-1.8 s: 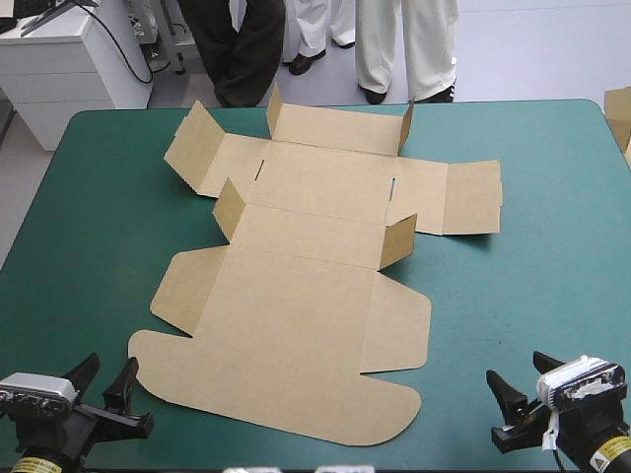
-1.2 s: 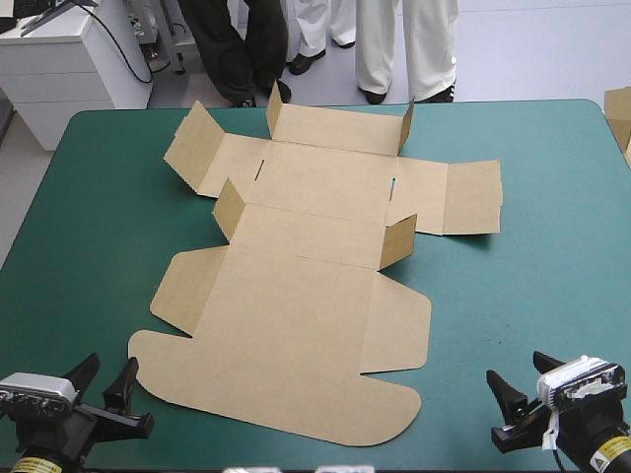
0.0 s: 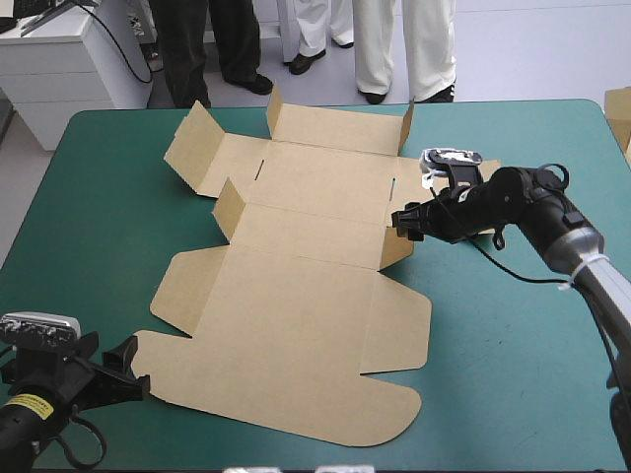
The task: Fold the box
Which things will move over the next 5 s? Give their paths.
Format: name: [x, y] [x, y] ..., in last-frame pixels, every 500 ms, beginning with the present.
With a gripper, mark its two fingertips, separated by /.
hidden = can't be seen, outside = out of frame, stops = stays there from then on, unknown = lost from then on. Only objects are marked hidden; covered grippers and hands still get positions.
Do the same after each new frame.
brown cardboard box: [308, 270] [308, 270] [308, 270] [307, 270] [336, 274] [371, 279] [400, 280] [404, 275] [399, 286] [392, 293] [392, 293]
left gripper: [95, 334]/[134, 338] [94, 333]/[134, 338] [94, 333]/[134, 338] [94, 333]/[134, 338] [94, 333]/[134, 338] [94, 333]/[134, 338] [94, 333]/[134, 338] [95, 336]/[134, 341] [96, 340]/[135, 345] [106, 345]/[139, 348] [136, 342]/[157, 347]
right gripper: [410, 235]/[449, 236] [392, 238]/[429, 243] [391, 233]/[420, 236] [387, 233]/[402, 234] [404, 224]/[414, 222] [424, 212]/[432, 208] [436, 200]/[441, 195] [414, 195]/[415, 189] [394, 204]/[396, 196] [395, 201]/[393, 184] [427, 184]/[420, 159]

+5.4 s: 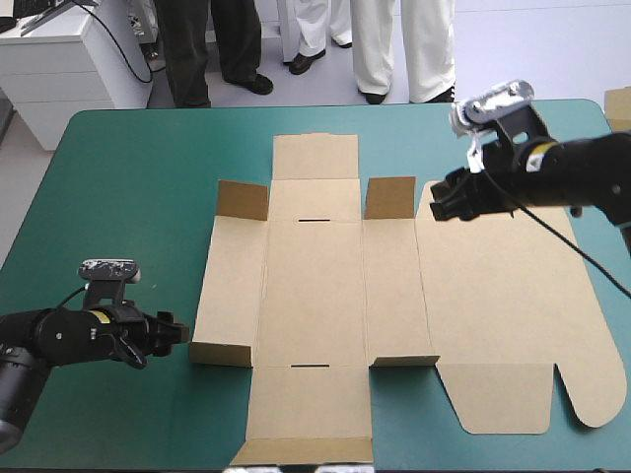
brown cardboard box: [392, 293] [392, 293] [392, 293] [392, 293] [392, 293] [394, 293] [389, 296] [382, 299] [362, 300] [366, 311] [366, 308]
left gripper: [168, 315]/[185, 330] [183, 294]/[200, 305] [183, 303]/[201, 309] [191, 319]/[209, 311] [219, 321]/[232, 310] [230, 319]/[235, 313] [231, 275]/[234, 271] [230, 220]/[234, 217] [293, 182]/[293, 186] [306, 192]/[306, 197] [312, 191]/[312, 196]
right gripper: [436, 192]/[454, 175] [467, 271]/[484, 267] [465, 276]/[481, 273] [463, 277]/[479, 275] [463, 277]/[479, 275] [463, 277]/[479, 275] [463, 277]/[479, 275] [463, 277]/[479, 275] [486, 241]/[499, 239] [539, 213]/[550, 211] [545, 153]/[556, 153]

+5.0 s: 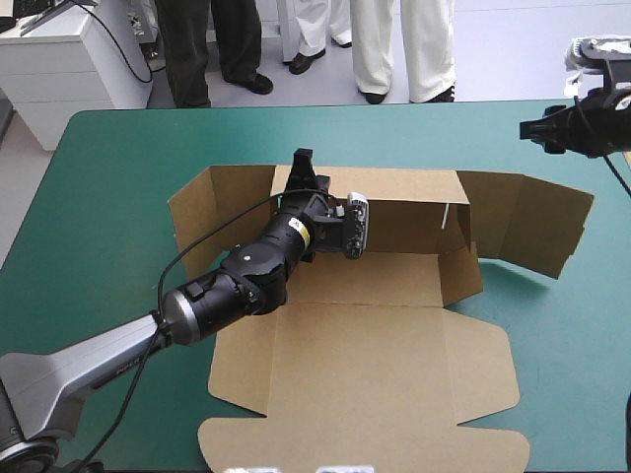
brown cardboard box: [366, 307] [366, 309] [367, 310] [360, 311] [354, 311] [349, 311] [347, 311] [347, 308] [351, 303] [356, 299] [359, 296]
left gripper: [313, 191]/[313, 196] [312, 195]/[312, 200] [311, 199]/[311, 204] [309, 199]/[309, 204] [308, 198]/[308, 203] [305, 198]/[305, 203] [304, 197]/[304, 202] [303, 197]/[303, 201] [300, 195]/[300, 200] [297, 193]/[297, 198] [295, 192]/[295, 197]
right gripper: [545, 148]/[556, 149] [523, 150]/[534, 150] [502, 152]/[513, 152] [497, 174]/[506, 181] [491, 196]/[500, 210] [476, 226]/[484, 237] [448, 253]/[466, 240] [431, 247]/[463, 221] [420, 234]/[450, 214] [414, 218]/[440, 204] [411, 204]/[437, 195]

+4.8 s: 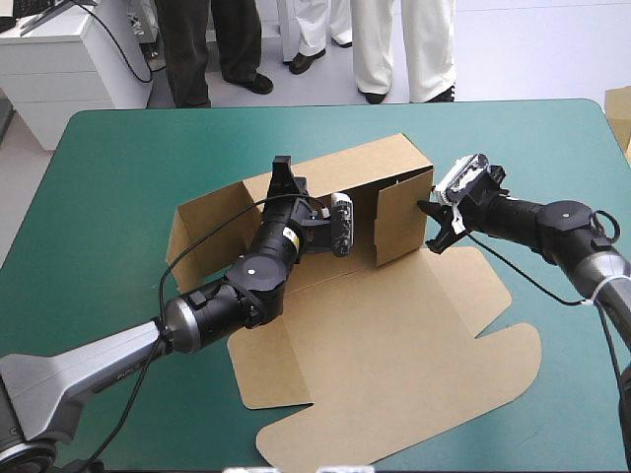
brown cardboard box: [359, 296] [359, 296] [360, 296] [363, 298] [366, 300] [369, 302] [374, 310] [382, 304] [410, 305] [409, 309] [396, 316]
left gripper: [295, 192]/[295, 197] [295, 192]/[295, 197] [293, 191]/[293, 196] [311, 179]/[315, 194] [335, 163]/[342, 192] [358, 147]/[370, 189] [166, 77]/[211, 100] [76, 132]/[90, 145] [88, 193]/[96, 197] [81, 202]/[92, 203] [81, 203]/[93, 204]
right gripper: [418, 204]/[438, 191] [400, 205]/[436, 202] [408, 192]/[433, 190] [411, 189]/[431, 187] [412, 189]/[429, 188] [413, 188]/[428, 188] [421, 192]/[435, 192] [439, 183]/[451, 185] [475, 180]/[488, 180] [478, 196]/[491, 195] [448, 207]/[461, 204]

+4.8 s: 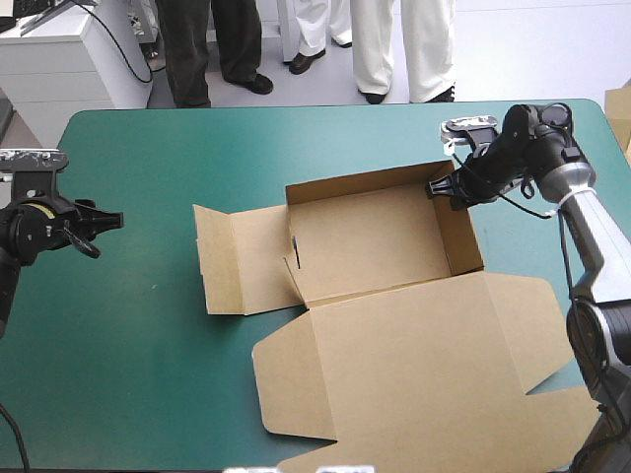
brown cardboard box: [399, 316] [390, 315] [389, 316] [389, 316] [389, 316] [390, 314] [395, 316] [389, 298] [367, 256] [359, 236] [367, 239]
left gripper: [81, 203]/[93, 204] [81, 204]/[93, 205] [81, 204]/[93, 205] [82, 205]/[94, 206] [84, 204]/[96, 205] [84, 205]/[96, 206] [84, 205]/[96, 206] [85, 205]/[97, 206] [101, 202]/[112, 204] [145, 189]/[154, 192] [203, 168]/[208, 173]
right gripper: [455, 207]/[466, 204] [435, 208]/[453, 203] [454, 217]/[470, 215] [473, 227]/[487, 227] [446, 222]/[462, 221] [436, 219]/[472, 215] [445, 218]/[467, 213] [452, 195]/[465, 192] [452, 147]/[465, 147] [450, 125]/[463, 127] [448, 128]/[462, 129]

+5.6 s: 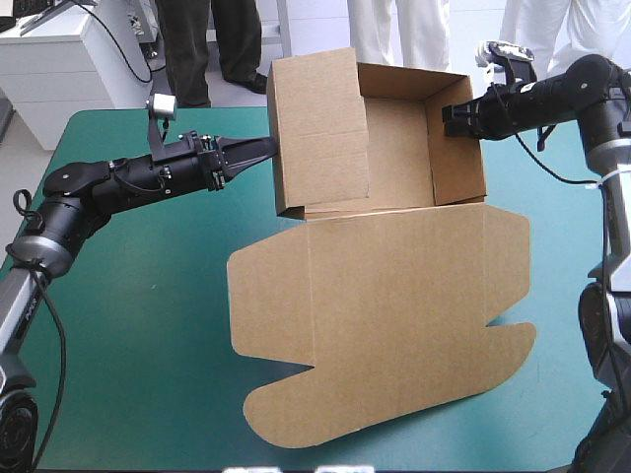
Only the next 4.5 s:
brown cardboard box: [377, 242] [377, 251] [371, 254] [360, 260] [346, 262] [332, 268] [325, 277] [320, 288] [315, 298] [314, 299]
left gripper: [275, 143]/[276, 149] [296, 138]/[297, 145] [297, 146]/[298, 153] [284, 166]/[288, 170] [258, 177]/[276, 178] [245, 181]/[256, 181] [243, 190]/[251, 190] [244, 201]/[251, 201] [244, 212]/[251, 213] [246, 212]/[252, 213]
right gripper: [447, 132]/[460, 133] [447, 140]/[460, 141] [445, 146]/[458, 147] [434, 153]/[447, 153] [422, 156]/[435, 156] [419, 167]/[431, 167] [414, 181]/[424, 180] [406, 194]/[416, 193] [399, 208]/[407, 207] [398, 208]/[406, 207]

